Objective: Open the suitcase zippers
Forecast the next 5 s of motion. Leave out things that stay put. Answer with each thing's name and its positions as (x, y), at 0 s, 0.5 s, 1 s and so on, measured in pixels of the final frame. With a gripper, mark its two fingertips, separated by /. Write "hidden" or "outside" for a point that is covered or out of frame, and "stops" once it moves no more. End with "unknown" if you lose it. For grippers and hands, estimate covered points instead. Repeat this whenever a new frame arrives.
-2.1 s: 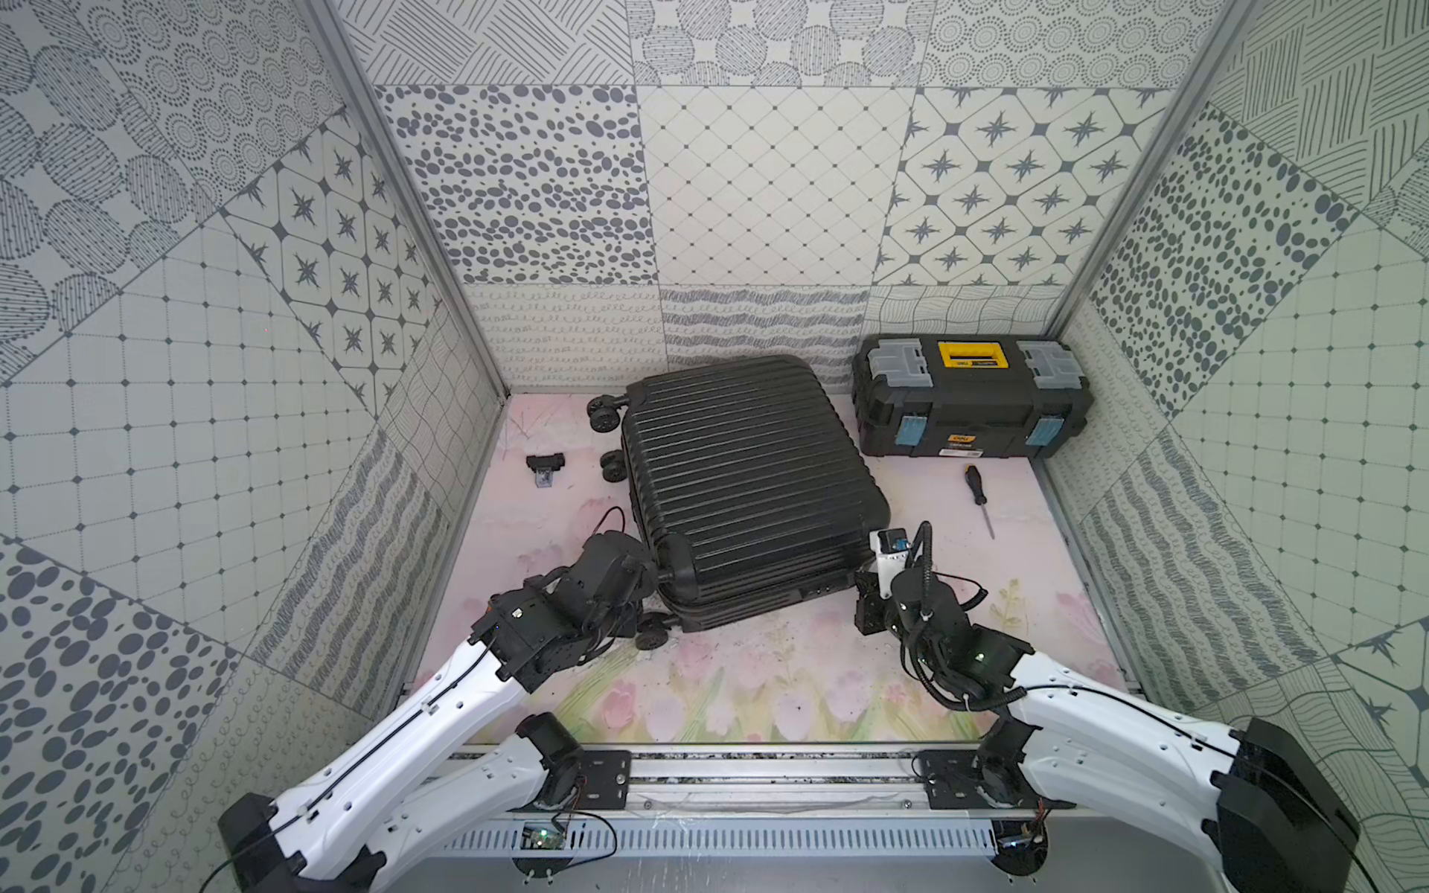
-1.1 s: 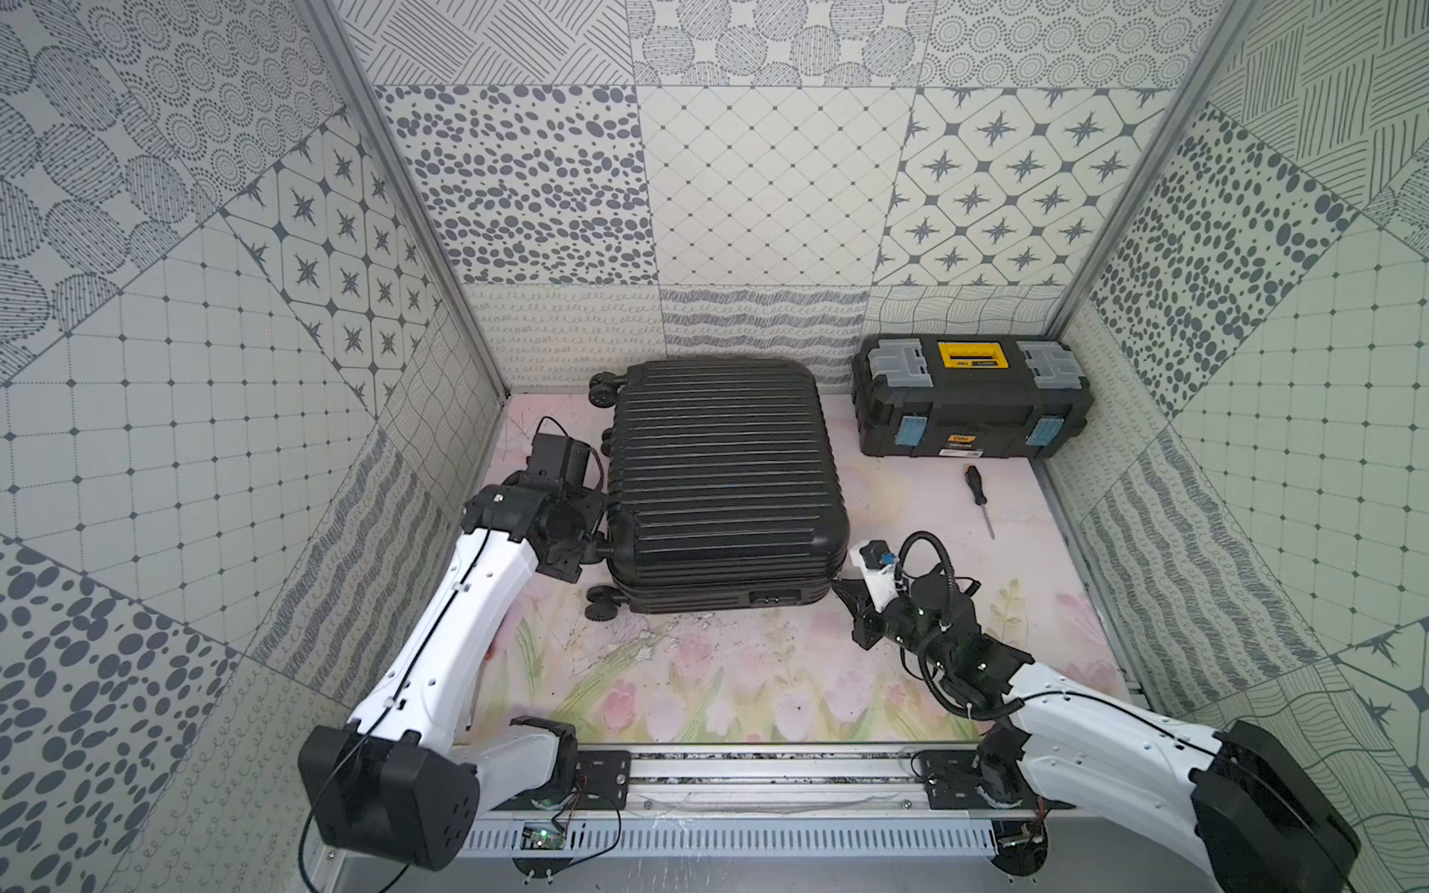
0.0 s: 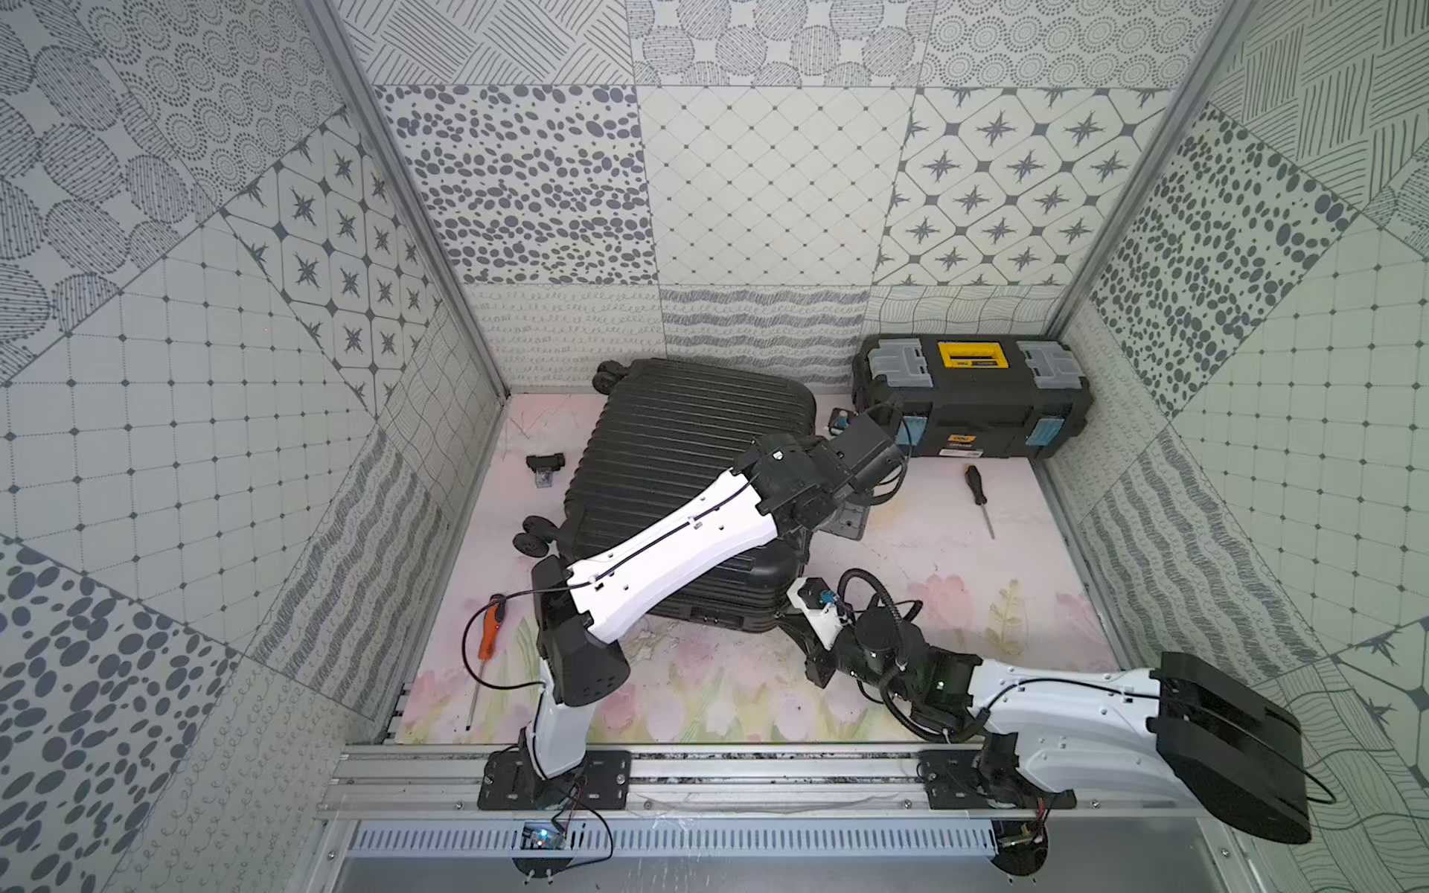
black hard-shell suitcase: (685, 491) (692, 493) (692, 491) (688, 487) (674, 495) (675, 518) (678, 522) (684, 519) (697, 521) (719, 525) (725, 501)
robot's left gripper: (807, 496)/(853, 509) (811, 514)/(853, 528) (815, 520)/(856, 531) (812, 522)/(853, 530) (795, 564)/(835, 575) (718, 562)/(766, 575) (710, 558)/(756, 568) (715, 556)/(759, 568) (659, 582)/(710, 592) (572, 637)/(606, 629) (556, 547)/(592, 527)
robot's right gripper: (777, 621)/(778, 620) (790, 620)/(791, 619) (814, 595)/(815, 594) (817, 550)/(818, 549) (796, 576)/(797, 575) (767, 647)/(768, 646) (789, 614)/(789, 613) (821, 508)/(822, 508) (841, 477)/(842, 477) (867, 500)/(868, 500) (821, 552)/(822, 552)

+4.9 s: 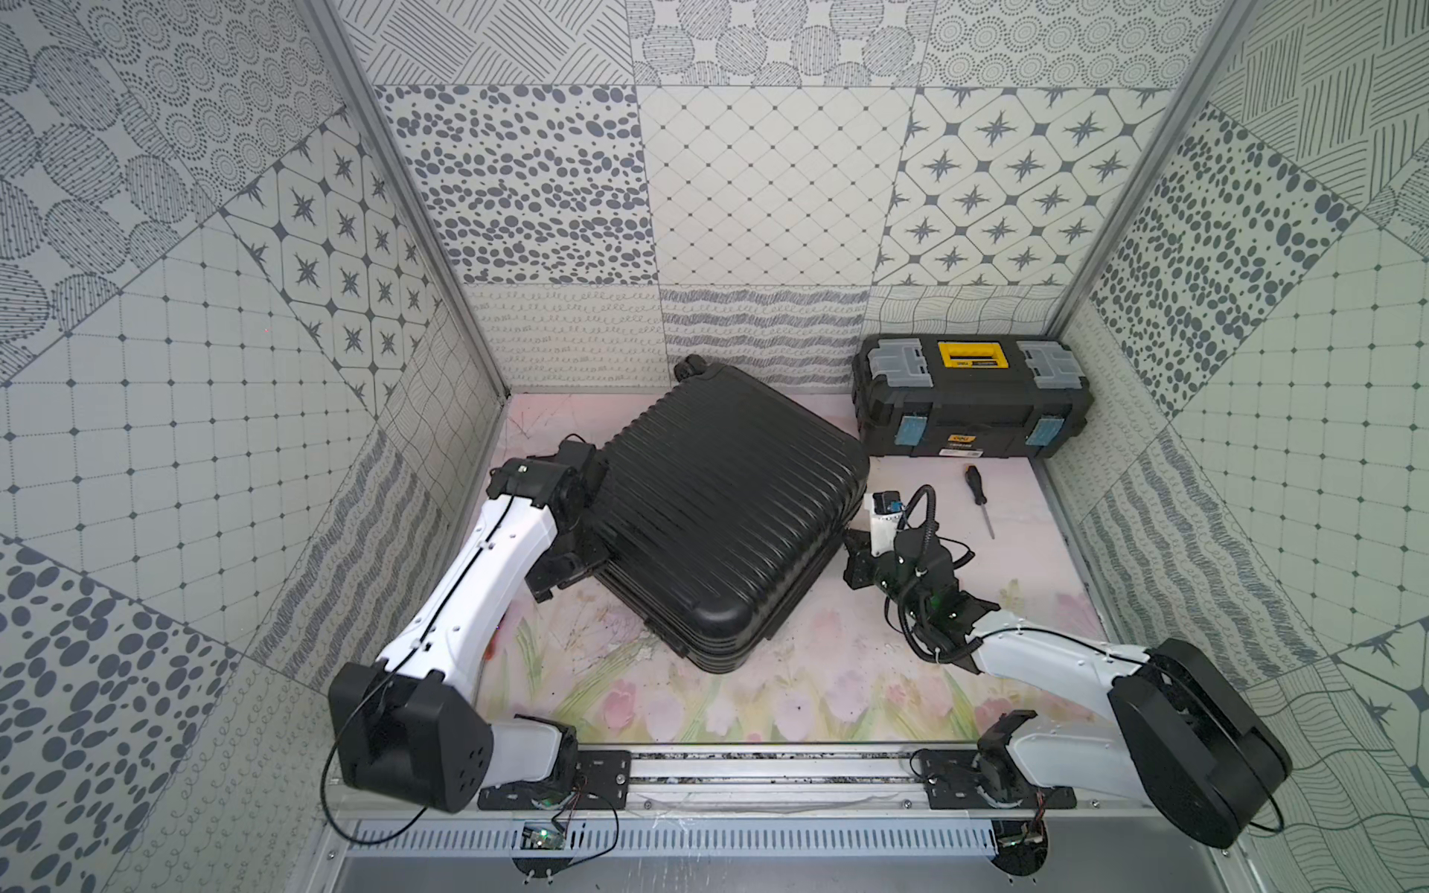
black hard-shell suitcase: (719, 511) (741, 473) (730, 469) (730, 469) (728, 467) (728, 467) (728, 460) (735, 455) (704, 481) (680, 505) (676, 516)
robot's left gripper: (554, 594)/(589, 575) (559, 452)/(596, 426) (628, 604)/(652, 577) (689, 611)/(704, 582) (705, 593)/(713, 567) (704, 590)/(710, 566) (704, 584)/(708, 562) (701, 561)/(702, 559) (658, 589)/(659, 587) (640, 618)/(640, 615) (627, 643)/(628, 641)
robot's right gripper: (841, 534)/(842, 533) (775, 581)/(776, 580) (751, 576)/(751, 576) (750, 575)/(751, 574) (749, 573)/(750, 572) (748, 572)/(749, 572) (746, 568)/(747, 568) (763, 571)/(764, 571) (794, 600)/(795, 599) (820, 583)/(821, 583) (823, 522)/(824, 522)

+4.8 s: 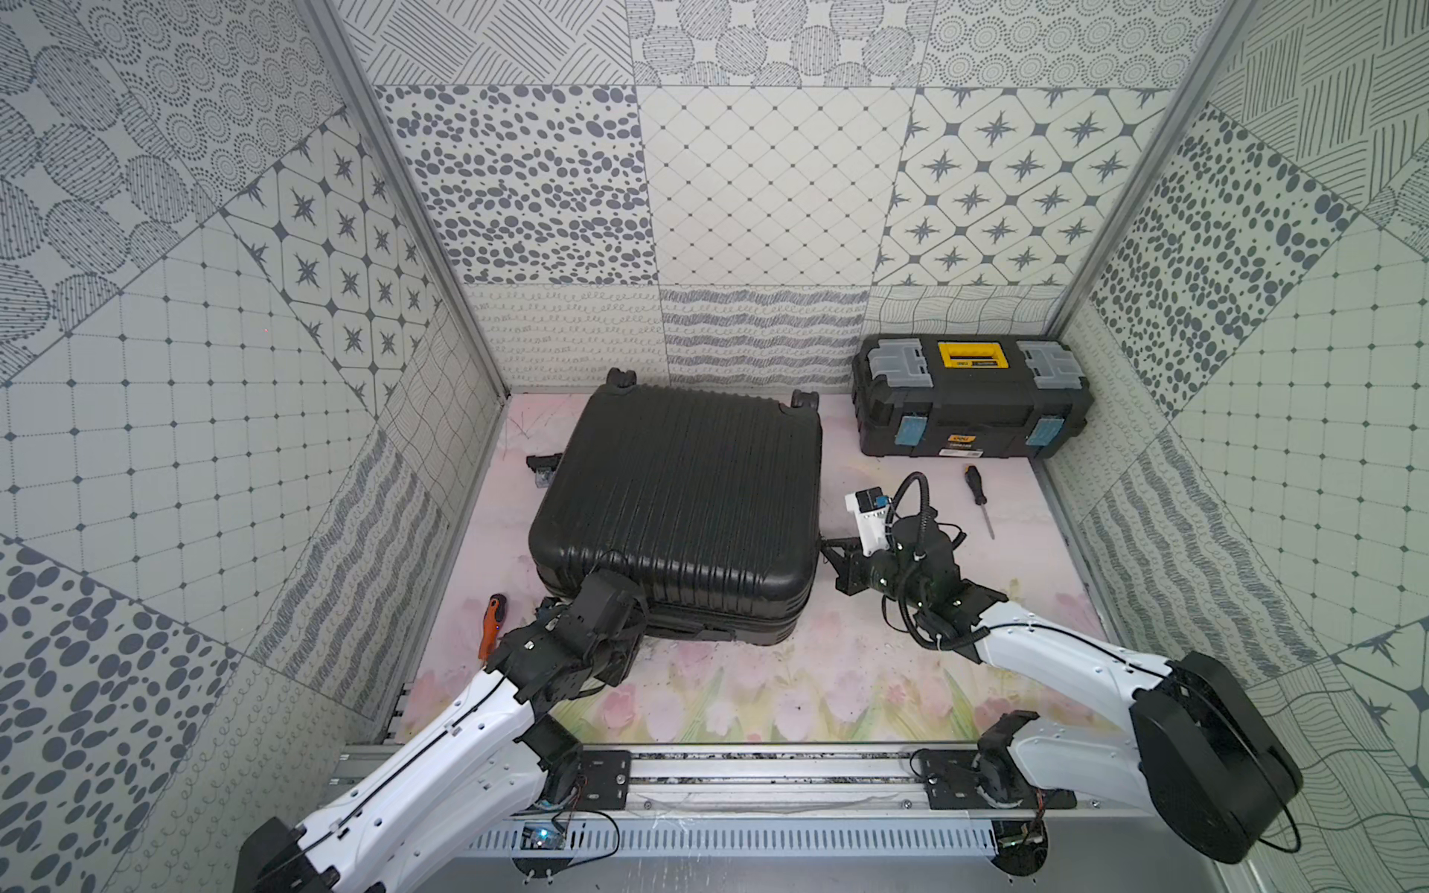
black hard-shell suitcase: (679, 511) (672, 524) (673, 525) (692, 506) (709, 493) (712, 491) (712, 491) (714, 487) (714, 473) (708, 451) (710, 451)
robot's left gripper: (635, 628)/(637, 625) (617, 663)/(618, 660) (622, 657)/(623, 654) (653, 632)/(657, 625) (670, 628)/(692, 605) (588, 594)/(588, 593) (541, 623)/(541, 622) (585, 612)/(585, 612) (619, 582)/(619, 582) (571, 521)/(571, 521) (565, 481)/(565, 480)
robot's right gripper: (824, 544)/(824, 543) (822, 491)/(823, 491) (810, 459)/(821, 459) (819, 421)/(836, 424) (868, 416)/(888, 419) (889, 507)/(889, 507) (875, 574)/(875, 575) (857, 579)/(857, 579) (833, 557)/(834, 557) (850, 542)/(850, 542) (846, 539)/(846, 539)

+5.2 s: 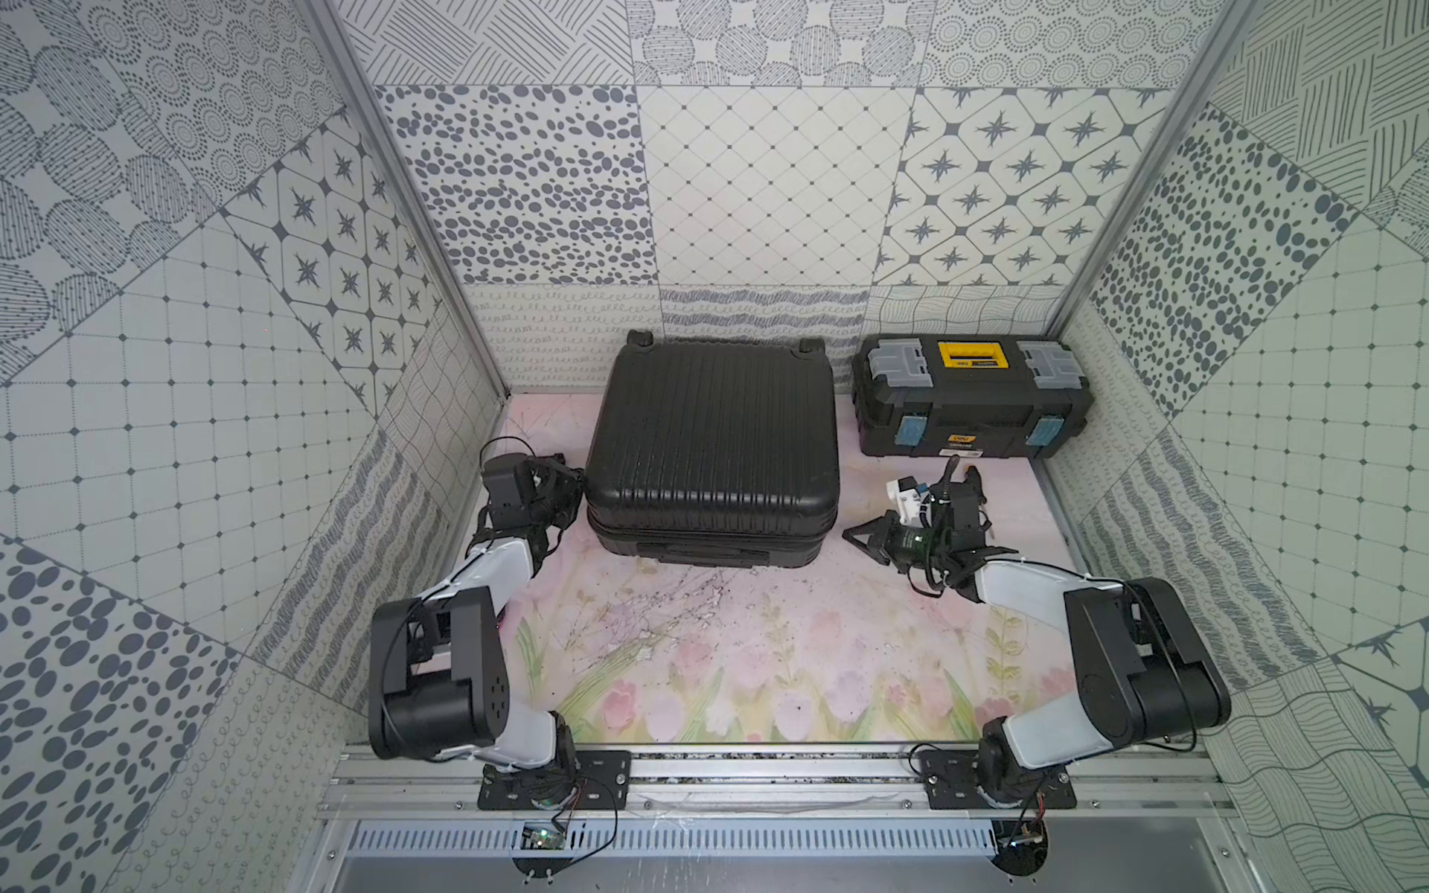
black hard-shell suitcase: (714, 451) (719, 449) (711, 449) (710, 449) (710, 449) (710, 449) (713, 448) (720, 445) (713, 440) (716, 432) (727, 385)
robot's left gripper: (587, 471)/(587, 471) (605, 460)/(605, 460) (583, 418)/(584, 415) (541, 436)/(548, 424) (569, 556)/(569, 555) (586, 514)/(586, 513) (597, 500)/(597, 499) (603, 466)/(603, 466) (618, 407)/(618, 406) (632, 423)/(631, 418) (666, 446)/(672, 435)
robot's right gripper: (844, 534)/(844, 534) (840, 515)/(840, 516) (831, 495)/(831, 495) (836, 502)/(836, 503) (837, 521)/(837, 521) (836, 516)/(836, 516) (834, 518)/(834, 518) (838, 520)/(839, 521) (787, 537)/(788, 536) (738, 415)/(739, 415) (756, 267)/(763, 267)

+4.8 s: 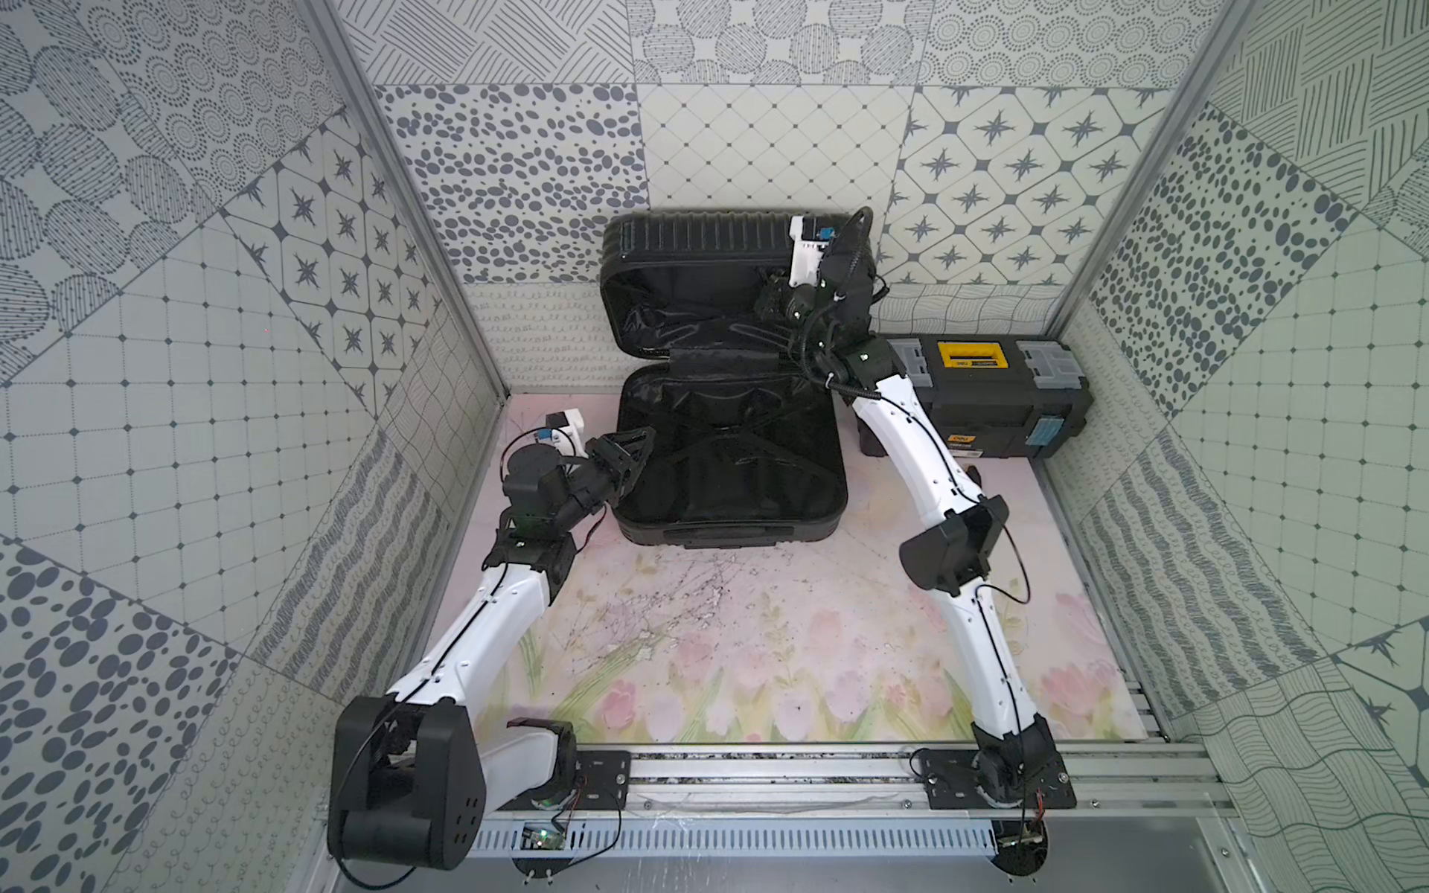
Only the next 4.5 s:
black hard-shell suitcase: (728, 386) (726, 383) (727, 390) (730, 407) (735, 411) (735, 411) (735, 411) (735, 411) (738, 417) (741, 423)
robot's left gripper: (651, 441)/(654, 431) (733, 465)/(748, 458) (769, 540)/(781, 542) (772, 582)/(786, 586) (767, 572)/(781, 576) (705, 479)/(760, 494) (540, 521)/(599, 516) (525, 549)/(578, 535) (553, 524)/(604, 519) (558, 516)/(610, 514)
robot's right gripper: (753, 263)/(755, 263) (753, 256)/(764, 257) (754, 262)/(765, 263) (767, 248)/(785, 250) (744, 276)/(769, 273) (813, 356)/(868, 342) (952, 472)/(1015, 484) (950, 505)/(1005, 520) (904, 504)/(951, 501) (899, 508)/(946, 503)

